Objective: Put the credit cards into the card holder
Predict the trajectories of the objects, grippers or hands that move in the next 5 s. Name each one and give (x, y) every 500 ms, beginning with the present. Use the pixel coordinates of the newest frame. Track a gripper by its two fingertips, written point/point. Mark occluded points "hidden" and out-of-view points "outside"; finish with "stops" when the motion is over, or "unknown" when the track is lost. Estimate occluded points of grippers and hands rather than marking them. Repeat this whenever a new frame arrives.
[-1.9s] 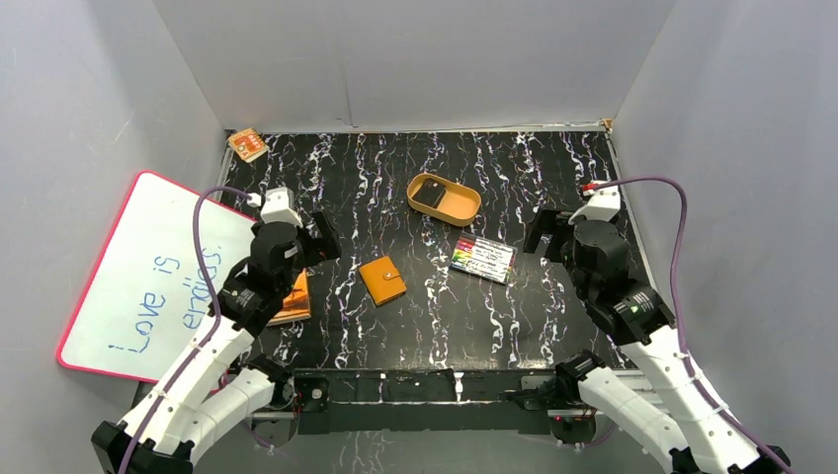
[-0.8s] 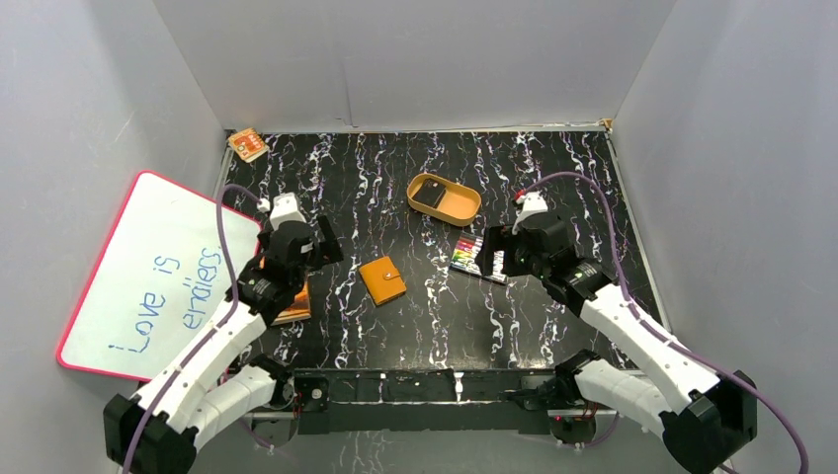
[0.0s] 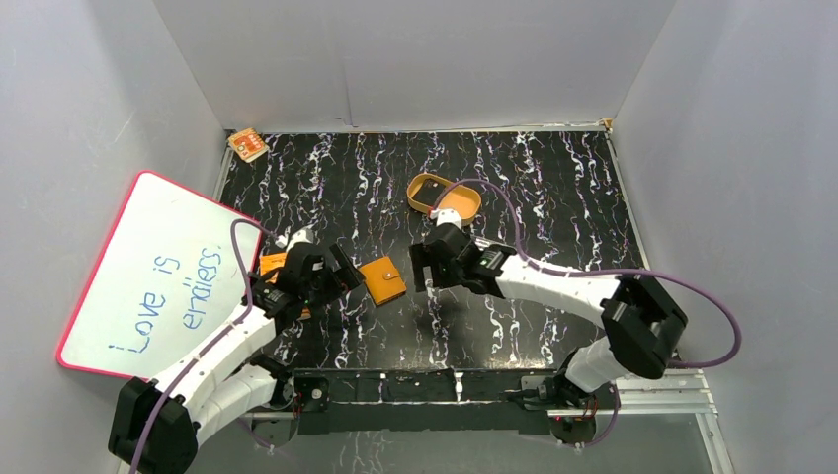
orange card holder: (382, 280) (382, 280) (382, 280) (382, 280) (382, 280) (393, 291) (406, 300) stops
robot's left gripper: (337, 293)/(364, 277) (332, 293)/(358, 273) (349, 295)/(371, 276) (356, 297)/(374, 281) (369, 289)/(378, 281) (376, 302)/(377, 301) (365, 301)/(384, 289) (362, 292)/(386, 277) (371, 288)/(393, 275) (382, 299)/(397, 288) (393, 293)/(402, 285)
robot's right gripper: (416, 280)/(451, 272) (399, 261)/(435, 256) (393, 272)/(412, 269) (395, 281)/(411, 280) (397, 288)/(405, 288) (414, 305)/(418, 305) (428, 311)/(446, 307) (423, 290)/(458, 279) (417, 286)/(448, 275) (415, 306)/(432, 298) (410, 302)/(426, 296)

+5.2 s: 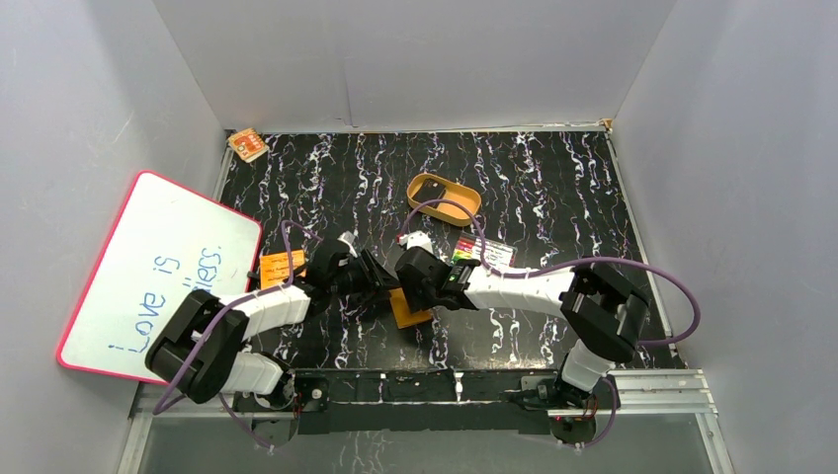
robot's right gripper: (410, 302)/(426, 296) (407, 301)/(423, 294) (411, 300)/(425, 295) (415, 299)/(422, 296) (419, 299)/(423, 298) (423, 299)/(426, 298) (431, 301)/(433, 301) (418, 297)/(420, 297) (412, 296)/(415, 296) (417, 296)/(419, 296) (425, 300)/(427, 299)

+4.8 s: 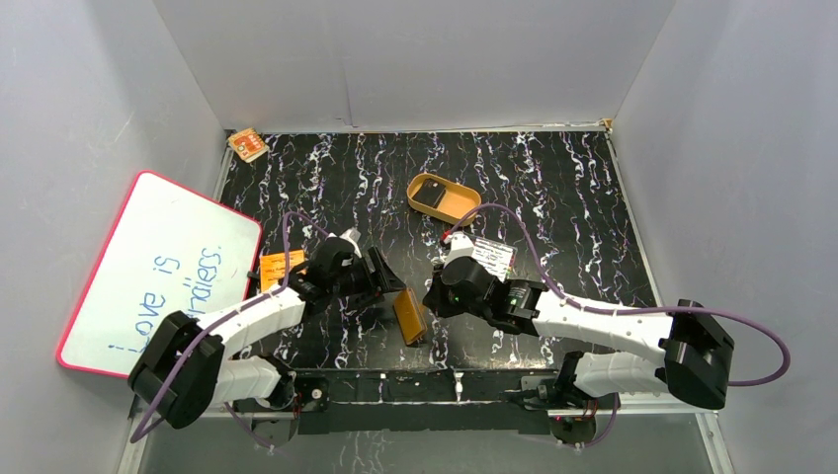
robot's left gripper: (387, 297)/(405, 287) (386, 297)/(408, 286) (393, 296)/(414, 287) (390, 300)/(407, 293) (389, 302)/(400, 297) (394, 305)/(395, 304) (395, 305)/(395, 305) (390, 301)/(390, 301) (389, 282)/(389, 282) (384, 290)/(384, 290) (374, 307)/(374, 307)
robot's right gripper: (425, 300)/(427, 299) (424, 301)/(426, 301) (418, 299)/(420, 298) (419, 297)/(421, 297) (426, 298)/(428, 297) (441, 303)/(444, 303) (460, 309)/(462, 309) (457, 311)/(483, 311) (409, 302)/(429, 296) (403, 305)/(421, 301) (410, 300)/(427, 299)

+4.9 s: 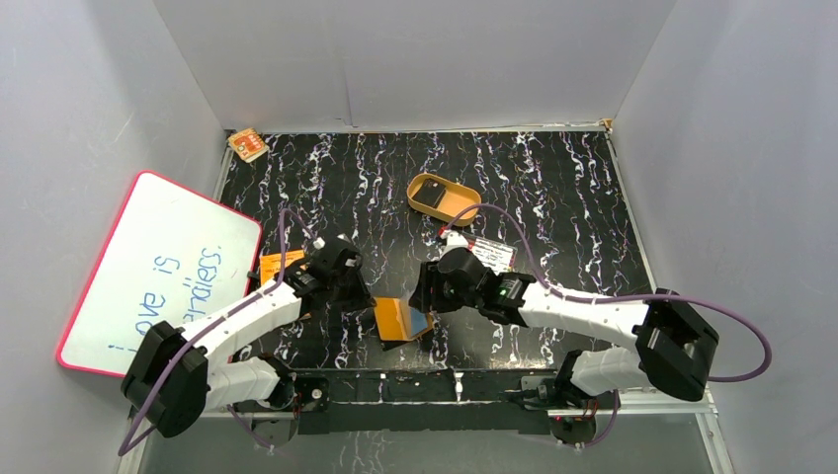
orange card holder: (403, 319) (402, 319) (401, 315) (405, 313) (409, 312) (411, 312) (411, 312) (413, 314) (417, 316) stops
robot's left gripper: (376, 303)/(376, 303) (375, 306)/(375, 306) (376, 306)/(376, 306) (381, 295)/(381, 295) (384, 294)/(384, 294) (385, 294)/(385, 294) (385, 294)/(385, 294) (385, 295)/(385, 295) (383, 299)/(383, 299) (385, 301)/(388, 299) (378, 287)/(399, 278)
robot's right gripper: (410, 302)/(428, 300) (412, 303)/(428, 302) (413, 303)/(432, 302) (401, 296)/(416, 292) (390, 313)/(407, 307) (392, 316)/(413, 311) (390, 317)/(414, 311) (391, 317)/(413, 312) (411, 315)/(419, 314) (426, 318)/(426, 318) (426, 319)/(426, 319)

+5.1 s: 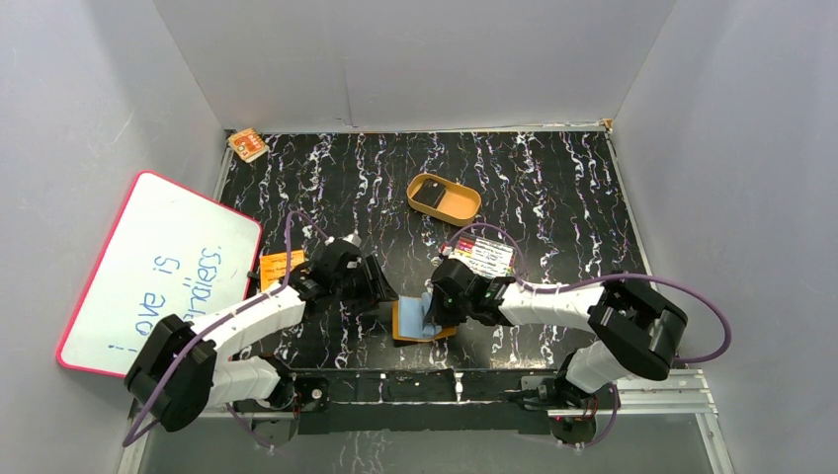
robot's left gripper: (382, 304)/(397, 298) (393, 311)/(398, 308) (400, 306)/(400, 306) (393, 295)/(393, 295) (391, 300)/(391, 300) (390, 302)/(390, 302) (391, 302)/(391, 302) (391, 304)/(391, 304) (385, 308)/(390, 307) (367, 296)/(392, 288) (390, 278)/(410, 270)
robot's right gripper: (428, 320)/(428, 320) (428, 320)/(428, 320) (420, 318)/(439, 318) (416, 305)/(434, 302) (417, 306)/(433, 306) (432, 299)/(448, 301) (435, 306)/(445, 307) (436, 313)/(444, 313) (434, 313)/(436, 313) stops

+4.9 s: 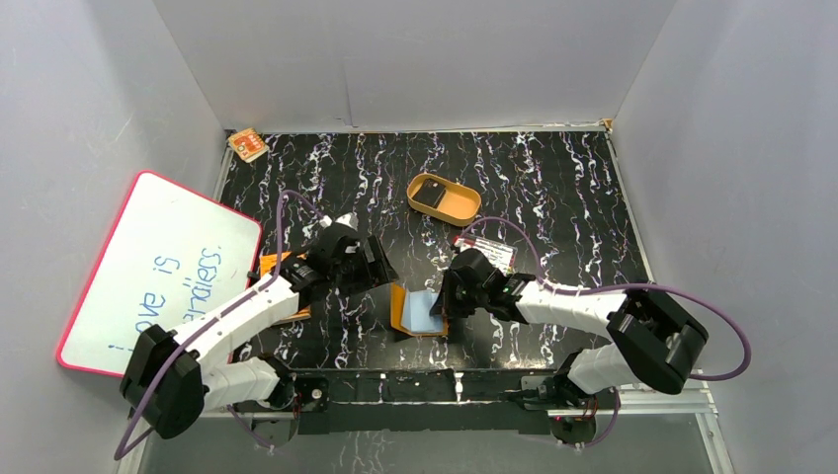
orange card holder: (419, 312) (419, 311) (417, 309) (415, 310) (414, 309) (413, 306) (409, 303) (402, 306) stops
robot's left gripper: (372, 285)/(398, 277) (400, 279)/(417, 272) (397, 282)/(416, 274) (389, 296)/(409, 289) (378, 298)/(402, 289) (382, 274)/(404, 265) (385, 281)/(404, 273) (379, 293)/(396, 286) (382, 294)/(382, 294) (378, 303)/(378, 303) (378, 303)/(378, 303)
robot's right gripper: (432, 312)/(432, 312) (431, 311)/(431, 311) (423, 306)/(423, 306) (418, 305)/(418, 305) (414, 303)/(414, 303) (412, 299)/(412, 299) (406, 296)/(406, 296) (400, 296)/(400, 296) (397, 299)/(397, 299) (395, 300)/(401, 301) (398, 301)/(408, 302)

